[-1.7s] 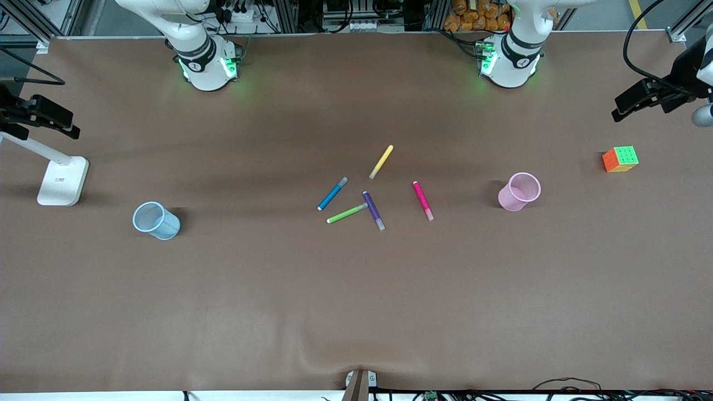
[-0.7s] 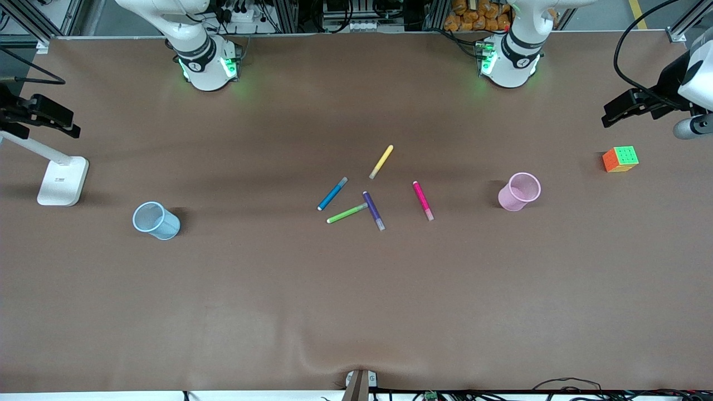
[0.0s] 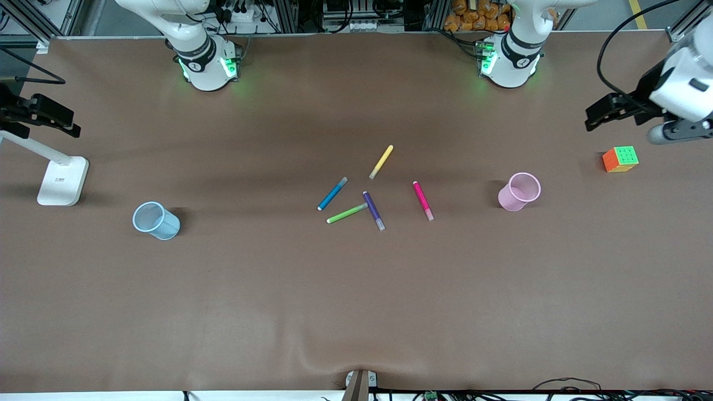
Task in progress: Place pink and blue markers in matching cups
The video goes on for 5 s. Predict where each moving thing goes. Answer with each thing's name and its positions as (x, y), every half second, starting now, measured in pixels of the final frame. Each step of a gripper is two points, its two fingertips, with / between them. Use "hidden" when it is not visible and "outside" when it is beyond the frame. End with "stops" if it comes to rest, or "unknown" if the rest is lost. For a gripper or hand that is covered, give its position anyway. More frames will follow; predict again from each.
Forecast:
robot's left gripper: (591, 129)/(636, 122) (559, 141)/(602, 136) (534, 134)/(573, 128) (481, 142)/(516, 131) (452, 152)/(485, 142) (430, 162)/(460, 149) (423, 173)/(451, 160) (427, 196)/(451, 180) (424, 207)/(445, 192) (422, 211)/(437, 200) (422, 213)/(434, 204)
robot's right gripper: (30, 134)/(78, 133) (31, 134)/(78, 133) (30, 133)/(77, 132) (29, 133)/(75, 132) (29, 133)/(75, 132) (29, 133)/(75, 132) (29, 133)/(75, 132) (36, 139)/(80, 138) (55, 157)/(97, 156) (56, 165)/(98, 165) (82, 174)/(124, 175)

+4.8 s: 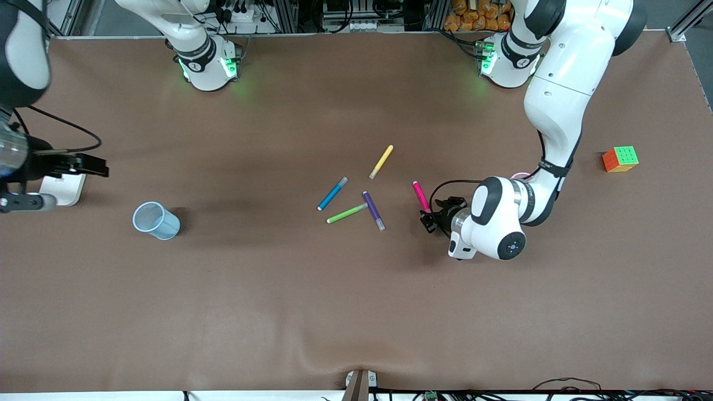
pink marker: (423, 200) (429, 200) (435, 200) (452, 195) (485, 182) (514, 163) (541, 147) (568, 134) (575, 138) (555, 164) (552, 177)
robot's left gripper: (422, 212)/(436, 202) (424, 210)/(428, 207) (429, 217)/(433, 213) (457, 205)/(462, 201) (490, 195)/(495, 192) (522, 175)/(529, 172) (543, 154)/(550, 152) (573, 143)/(581, 142) (582, 148)/(590, 147) (560, 171)/(567, 169) (557, 184)/(564, 182)
robot's right gripper: (64, 174)/(107, 173) (106, 168)/(146, 173) (144, 157)/(181, 166) (192, 145)/(225, 162) (233, 143)/(261, 163) (266, 143)/(291, 164) (290, 145)/(312, 166) (309, 152)/(328, 173) (321, 157)/(339, 177) (330, 164)/(345, 182) (338, 173)/(348, 186)

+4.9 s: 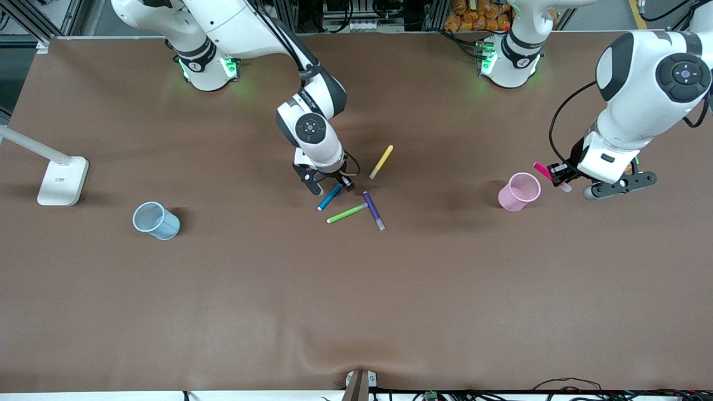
pink marker: (553, 177) (547, 177) (543, 178) (542, 180) (540, 184) (531, 188) (520, 192) stops
blue marker: (332, 194) (326, 194) (307, 194) (269, 194) (222, 194) (178, 193) (153, 192) (156, 200) (155, 214) stops
robot's left gripper: (557, 184)/(563, 182) (554, 180)/(560, 179) (547, 183)/(552, 182) (554, 186)/(560, 184) (542, 189)/(547, 187) (534, 194)/(548, 190) (545, 191)/(577, 182) (582, 165)/(621, 154) (632, 143)/(678, 134) (625, 127)/(672, 120) (610, 114)/(657, 111)
robot's right gripper: (336, 172)/(348, 187) (343, 179)/(346, 182) (325, 179)/(328, 183) (290, 176)/(294, 180) (241, 171)/(245, 175) (185, 167)/(189, 171) (160, 169)/(163, 173) (162, 178)/(165, 182) (154, 180)/(164, 193) (128, 174)/(146, 192) (102, 174)/(129, 189)

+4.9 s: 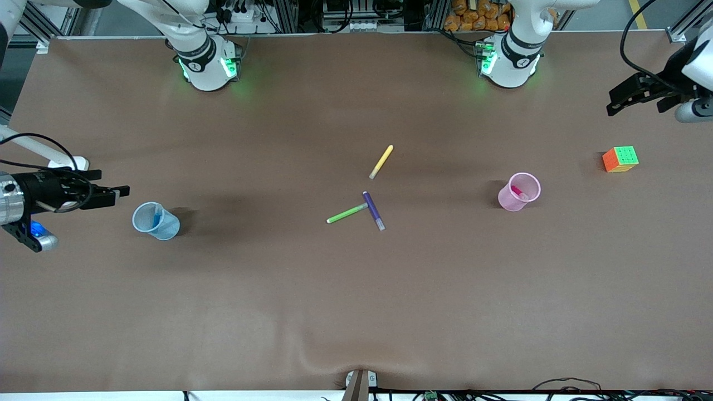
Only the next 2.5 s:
robot's right gripper: (103, 174)/(129, 190) (105, 167)/(139, 177) (66, 159)/(107, 165) (56, 156)/(100, 155) (50, 132)/(96, 130) (57, 134)/(102, 132)

